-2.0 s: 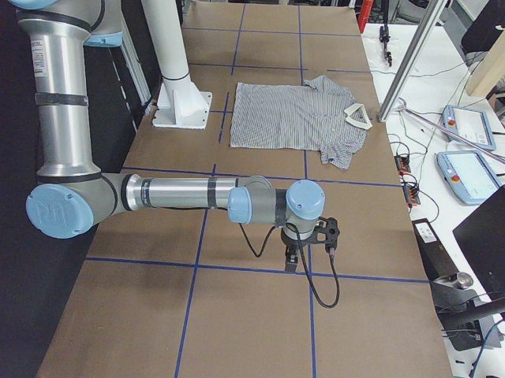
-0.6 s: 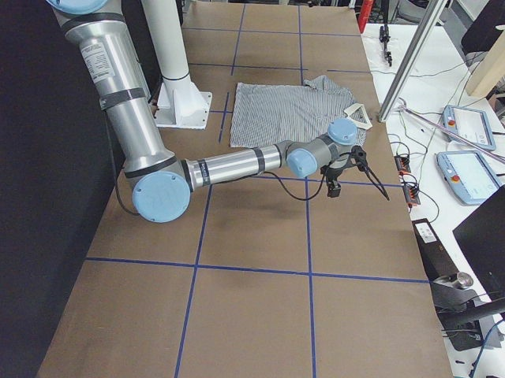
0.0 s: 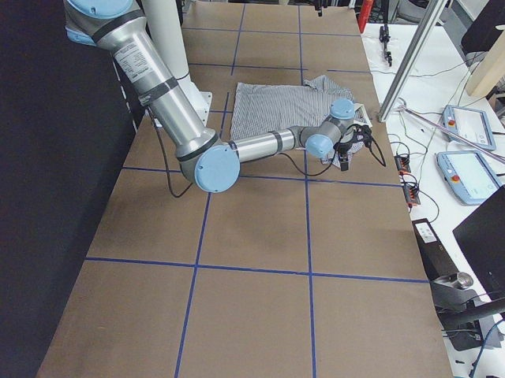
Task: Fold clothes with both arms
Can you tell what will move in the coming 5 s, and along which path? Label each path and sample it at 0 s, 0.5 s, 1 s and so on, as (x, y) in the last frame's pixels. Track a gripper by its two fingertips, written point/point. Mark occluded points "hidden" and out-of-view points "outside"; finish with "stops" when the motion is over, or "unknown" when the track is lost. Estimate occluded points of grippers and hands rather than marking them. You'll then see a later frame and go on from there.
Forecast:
robot's left gripper: (325, 10)/(320, 18) (327, 9)/(323, 17) (327, 9)/(323, 17) (327, 9)/(324, 17) (328, 9)/(324, 17) (328, 9)/(324, 16) (328, 9)/(324, 16) (328, 9)/(325, 17) (329, 9)/(325, 16) (331, 18)/(329, 26) (323, 48)/(324, 55)
robot's right gripper: (340, 153)/(343, 170) (342, 156)/(346, 172) (342, 159)/(346, 174) (342, 162)/(346, 175) (343, 168)/(344, 170) (344, 160)/(344, 160) (340, 134)/(340, 134) (338, 121)/(338, 121) (339, 118)/(341, 124) (334, 103)/(337, 117) (327, 99)/(326, 115)

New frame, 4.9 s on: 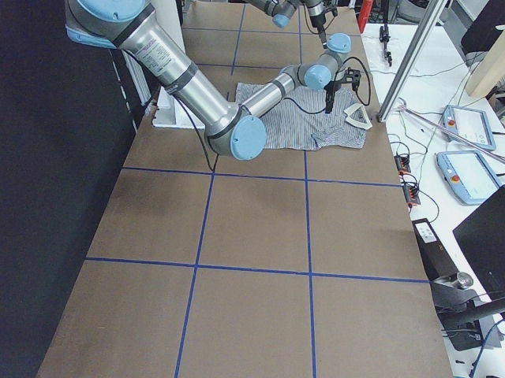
robot's left gripper: (324, 44)/(325, 50) (320, 64)/(322, 72) (322, 69)/(324, 78) (323, 71)/(325, 80) (323, 73)/(325, 81) (325, 76)/(325, 80) (327, 78)/(327, 78) (333, 80)/(334, 80) (326, 98)/(326, 98) (327, 99)/(327, 100) (323, 97)/(328, 103)
robot's right gripper: (328, 98)/(327, 113) (326, 104)/(325, 120) (326, 106)/(325, 122) (326, 106)/(325, 122) (326, 106)/(325, 122) (327, 107)/(326, 123) (327, 108)/(326, 124) (327, 109)/(326, 125) (326, 111)/(326, 127) stops

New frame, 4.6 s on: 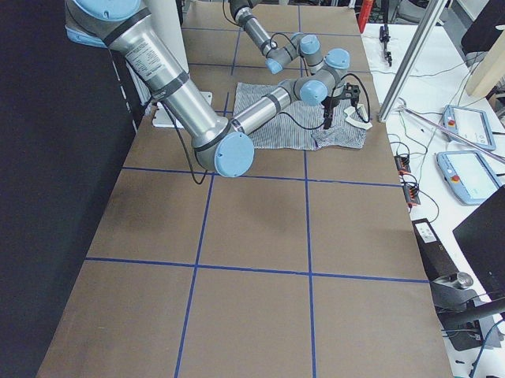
robot's left gripper: (327, 99)/(328, 100) (320, 95)/(325, 103) (306, 74)/(308, 82) (295, 53)/(295, 60) (294, 51)/(294, 58) (293, 51)/(294, 58) (294, 51)/(294, 58) (292, 52)/(292, 59) (270, 54)/(274, 61) (248, 68)/(253, 76) (244, 71)/(249, 79)
robot's right gripper: (326, 113)/(326, 129) (322, 116)/(321, 132) (290, 125)/(288, 141) (252, 129)/(247, 143) (241, 135)/(236, 149) (239, 138)/(234, 148) (236, 143)/(236, 144) (236, 138)/(236, 138) (238, 129)/(238, 129) (240, 126)/(240, 126) (241, 124)/(241, 124)

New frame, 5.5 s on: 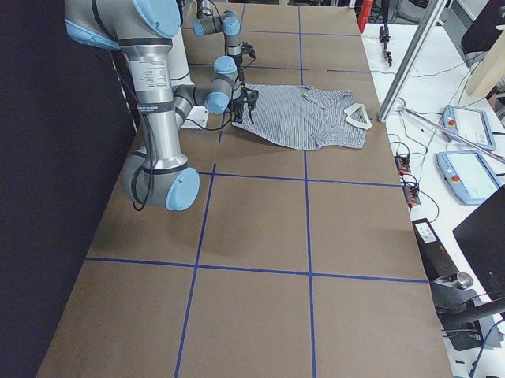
striped polo shirt: (300, 117) (300, 117) (300, 117) (300, 116) (300, 115) (300, 114) (288, 113) (269, 111) (273, 113) (276, 115) (280, 115)
robot's left gripper: (236, 77)/(241, 86) (237, 80)/(242, 89) (238, 81)/(243, 90) (239, 84)/(241, 89) (240, 86)/(240, 87) (239, 83)/(239, 83) (227, 74)/(227, 74) (210, 64)/(210, 64) (211, 59)/(211, 59) (237, 57)/(237, 57) (257, 62)/(257, 62)
robot's right gripper: (241, 123)/(240, 123) (241, 122)/(241, 123) (241, 122)/(241, 122) (242, 122)/(242, 122) (242, 122)/(242, 122) (239, 119)/(239, 119) (228, 116)/(228, 117) (206, 114)/(206, 115) (204, 113)/(204, 113) (248, 113)/(248, 113) (281, 114)/(281, 114)

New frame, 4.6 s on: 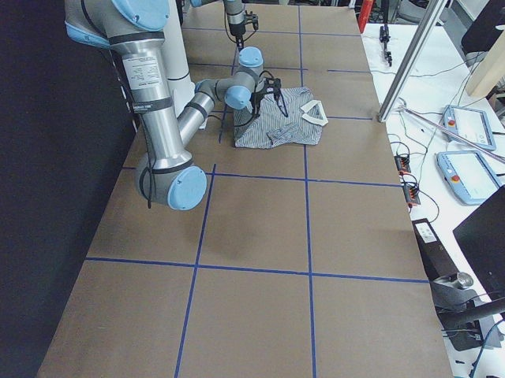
striped polo shirt: (277, 116) (281, 115) (285, 115) stops
robot's left gripper: (243, 57)/(243, 58) (263, 63)/(263, 64) (284, 68)/(284, 68) (296, 71)/(296, 71) (298, 75)/(299, 76) (299, 76)/(299, 76) (299, 74)/(300, 78) (296, 68)/(299, 77) (292, 66)/(294, 74) stops
robot's right gripper: (259, 114)/(259, 114) (286, 116)/(286, 116) (295, 123)/(295, 123) (309, 133)/(309, 134) (316, 134)/(316, 134) (316, 132)/(316, 132) (315, 127)/(316, 136) (306, 124)/(307, 141) (275, 131)/(273, 147) (263, 138)/(261, 152) (261, 143)/(260, 147)

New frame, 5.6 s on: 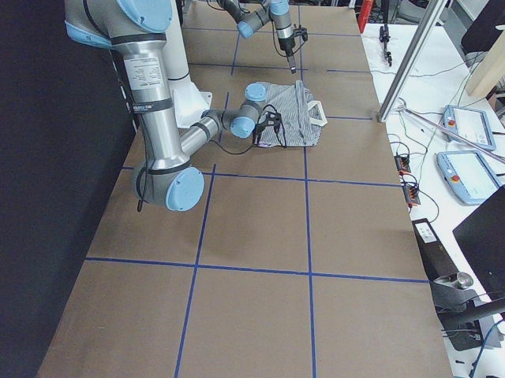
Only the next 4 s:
striped polo shirt: (288, 115) (265, 130) (255, 134) (247, 137) stops
robot's left gripper: (292, 66)/(294, 74) (291, 66)/(293, 74) (290, 66)/(292, 74) (279, 71)/(281, 78) (244, 89)/(250, 96) (239, 95)/(245, 103) (238, 97)/(244, 105) (238, 98)/(242, 104) (240, 101)/(240, 101)
robot's right gripper: (257, 144)/(257, 145) (230, 154)/(230, 155) (197, 153)/(197, 154) (205, 140)/(200, 151) (233, 124)/(227, 141) (242, 118)/(237, 136) stops

